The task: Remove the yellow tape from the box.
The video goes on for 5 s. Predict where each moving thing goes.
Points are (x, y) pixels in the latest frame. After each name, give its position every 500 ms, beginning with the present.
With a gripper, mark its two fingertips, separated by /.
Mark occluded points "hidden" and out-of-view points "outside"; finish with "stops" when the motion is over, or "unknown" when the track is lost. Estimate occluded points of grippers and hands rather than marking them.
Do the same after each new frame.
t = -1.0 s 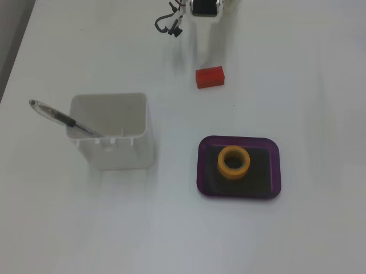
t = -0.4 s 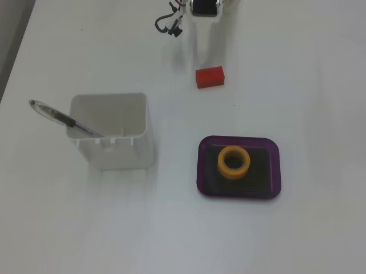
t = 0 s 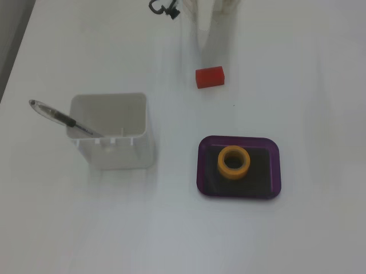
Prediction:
yellow tape roll: (234, 162) (234, 162) (234, 162) (233, 160) (233, 157) (232, 155) (235, 115) (229, 117) (215, 115) stops
white robot gripper: (202, 48)/(202, 51) (226, 59)/(225, 62) (244, 119)/(241, 114) (240, 130)/(238, 124) (236, 142)/(235, 134) (232, 153)/(232, 144) (235, 114)/(234, 107) (229, 116)/(229, 108) (215, 114)/(215, 107) (213, 112)/(214, 105) (218, 92)/(218, 88)

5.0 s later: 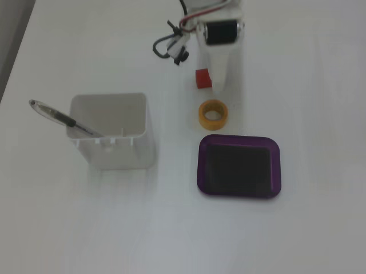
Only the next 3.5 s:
white robot gripper: (218, 92)/(218, 88) (215, 81)/(214, 78) (212, 71)/(212, 68) (212, 68)/(212, 65) (213, 65)/(213, 62) stops

